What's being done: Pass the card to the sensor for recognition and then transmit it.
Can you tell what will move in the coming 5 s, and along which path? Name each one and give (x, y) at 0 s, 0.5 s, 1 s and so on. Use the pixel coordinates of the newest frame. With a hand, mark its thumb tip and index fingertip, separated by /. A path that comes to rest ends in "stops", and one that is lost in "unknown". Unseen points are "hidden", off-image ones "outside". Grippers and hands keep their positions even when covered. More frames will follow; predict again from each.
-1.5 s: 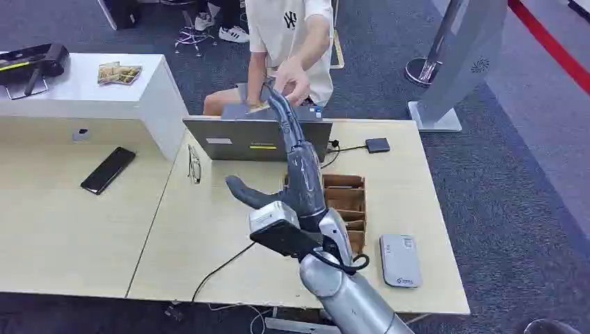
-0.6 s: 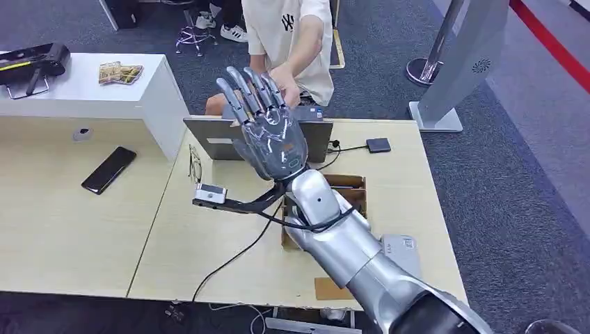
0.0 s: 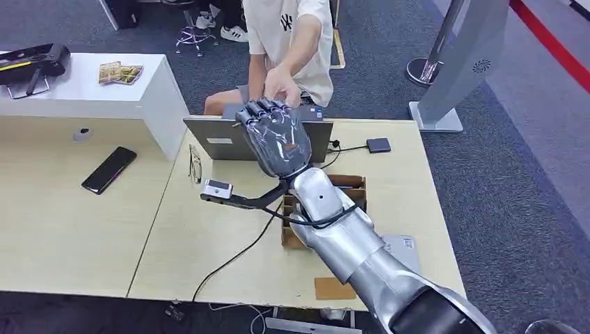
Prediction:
yellow printed card: hidden hidden hidden (310, 119) (333, 138) (356, 157) (364, 159) (372, 161) (380, 163) (390, 146) (397, 146)
robot hand: (245, 132)/(238, 117) (268, 122)/(264, 109) (291, 112)/(290, 101) (316, 113)/(316, 104) (342, 132)/(343, 123) (368, 150)/(371, 142) (376, 153)/(379, 145) (384, 155)/(387, 147) (392, 157)/(395, 149) (402, 139)/(405, 132) (409, 140)/(411, 132)
human hand on the right: (289, 107)/(268, 100) (314, 119)/(305, 116) (340, 131)/(341, 132) (356, 139)/(364, 142) stops

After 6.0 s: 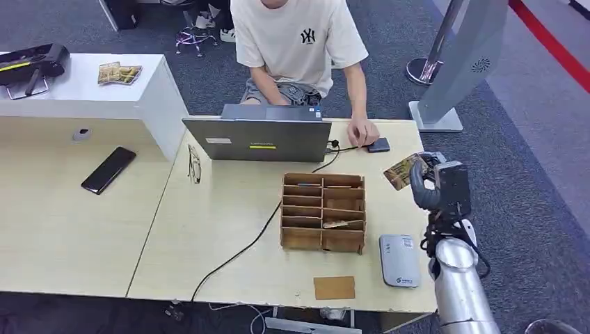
yellow printed card: (404, 172) (405, 187) (407, 203) (395, 214) (384, 226) (380, 234) (386, 238) (393, 241) (401, 243) (409, 243) (412, 244)
robot hand: (418, 165)/(418, 156) (418, 180)/(419, 172) (419, 196)/(419, 187) (408, 207)/(408, 198) (397, 218)/(397, 209) (392, 226)/(393, 218) (398, 230)/(399, 222) (404, 234)/(405, 226) (411, 236)/(413, 228) (419, 236)/(421, 228) (420, 236)/(423, 229)
human hand on the left: (289, 110)/(285, 115) (271, 63)/(266, 64) (253, 17)/(247, 12) (263, 53)/(257, 52) (272, 89)/(268, 92) (278, 111)/(274, 116) stops

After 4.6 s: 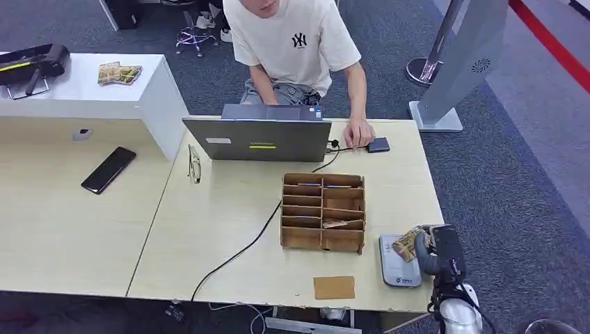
yellow printed card: (411, 244) (412, 244) (413, 244) (413, 243) (412, 243) (412, 243) (413, 243) (412, 242) (412, 241) (415, 235) (447, 217)
robot hand: (420, 236)/(423, 228) (420, 236)/(423, 229) (420, 235)/(423, 228) (420, 235)/(423, 227) (419, 234)/(423, 227) (419, 234)/(423, 227) (419, 234)/(423, 227) (419, 233)/(422, 226) (419, 232)/(422, 225) (424, 227)/(427, 220) (462, 212)/(465, 206)
human hand on the right: (348, 145)/(355, 147) (348, 145)/(355, 147) (348, 145)/(355, 147) (347, 145)/(354, 147) (347, 145)/(354, 147) (333, 130)/(347, 142) (337, 138)/(347, 142) (336, 134)/(344, 140) (335, 129)/(341, 138) stops

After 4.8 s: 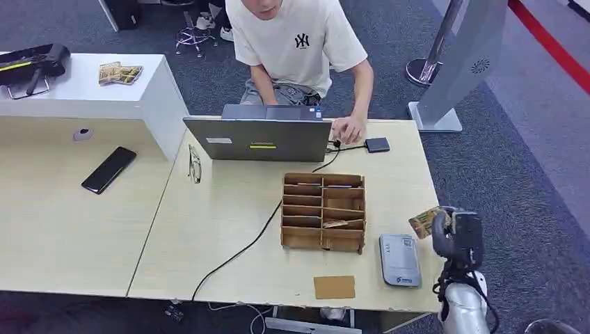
yellow printed card: (428, 221) (475, 210) (462, 190) (354, 149) (284, 115) (268, 92) hidden hidden hidden (289, 91) hidden
white handheld controller: hidden hidden hidden hidden hidden (9, 308) (14, 298) (23, 282) (34, 286) (15, 289) hidden
robot hand: (441, 214)/(443, 209) (494, 209)/(498, 202) (482, 190)/(487, 182) (374, 144)/(379, 134) (295, 109)/(297, 95) (268, 87)/(269, 72) (277, 84)/(278, 69) (287, 90)/(289, 74) (289, 92)/(288, 71) (281, 98)/(290, 46) (287, 90)/(303, 25)
human hand on the left: (280, 111)/(276, 116) (281, 111)/(277, 116) (280, 111)/(276, 116) (280, 111)/(276, 116) (280, 111)/(276, 116) (280, 111)/(276, 116) (279, 109)/(274, 115) (276, 105)/(270, 113) (270, 104)/(264, 112) (276, 105)/(270, 113) (282, 105)/(277, 113)
human hand on the right: (333, 127)/(336, 137) (333, 127)/(337, 136) (333, 127)/(336, 136) (332, 128)/(335, 137) (333, 128)/(337, 137) (335, 129)/(340, 139) (318, 117)/(316, 124) (287, 94)/(273, 98) (304, 97)/(292, 95) (301, 95)/(289, 92) (343, 98)/(348, 103)
bystander's hand: outside outside outside outside outside (30, 314)/(30, 328) (36, 303)/(38, 318) (47, 284)/(50, 302) (58, 284)/(59, 304) (37, 286)/(41, 308) outside

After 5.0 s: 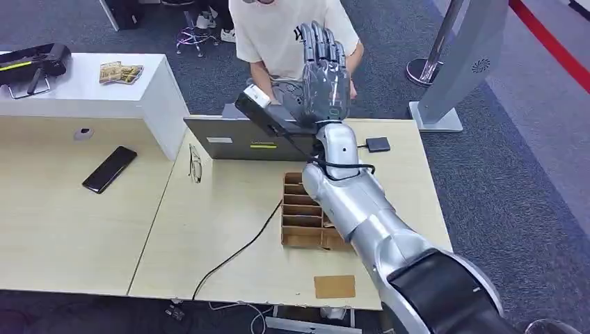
robot hand: (287, 90)/(303, 25) (281, 68)/(326, 33) (252, 118)/(300, 70) (250, 167)/(294, 108) (265, 181)/(294, 136) (281, 187)/(293, 161) (298, 194)/(293, 186) (266, 216)/(292, 164) (275, 207)/(277, 185) (300, 193)/(302, 179) (313, 189)/(314, 180)
human hand on the left: (282, 105)/(277, 113) (283, 104)/(277, 111) (265, 103)/(258, 109) (261, 102)/(254, 109) (261, 102)/(254, 109) (262, 102)/(255, 109) (263, 102)/(255, 109) (255, 102)/(247, 107) (277, 103)/(271, 109) (267, 103)/(260, 110) (260, 103)/(253, 109)
human hand on the right: (343, 98)/(348, 103) (318, 99)/(313, 104) (300, 100)/(293, 105) (295, 100)/(289, 105) (295, 99)/(288, 105) (294, 99)/(288, 105) (294, 99)/(288, 105) (277, 95)/(271, 102) (302, 100)/(300, 106) (296, 98)/(290, 105) (289, 99)/(283, 105)

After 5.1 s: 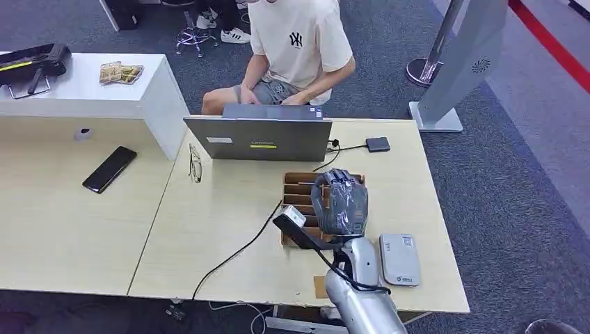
yellow printed card: hidden hidden hidden (340, 189) (340, 189) (340, 189) (340, 189) (341, 189) (341, 187) (343, 175) (347, 158)
robot hand: (315, 188)/(316, 181) (309, 197)/(314, 179) (317, 191)/(322, 174) (324, 190)/(328, 173) (328, 190)/(333, 173) (332, 189)/(337, 174) (336, 191)/(344, 174) (340, 189)/(343, 179) (340, 187)/(343, 178) (343, 178)/(344, 168) (353, 161)/(353, 152)
human hand on the left: (259, 102)/(252, 109) (266, 102)/(259, 109) (276, 100)/(266, 107) (266, 101)/(257, 108) (263, 103)/(256, 109) (274, 103)/(267, 110) (273, 102)/(266, 110) (260, 102)/(253, 109) (267, 102)/(259, 109) (276, 102)/(269, 109) (268, 102)/(258, 108)
human hand on the right: (288, 99)/(281, 105) (291, 97)/(284, 104) (295, 97)/(289, 104) (285, 95)/(279, 103) (285, 95)/(278, 103) (296, 97)/(289, 104) (303, 99)/(300, 106) (282, 97)/(273, 105) (291, 98)/(289, 105) (294, 99)/(301, 105) (289, 97)/(284, 104)

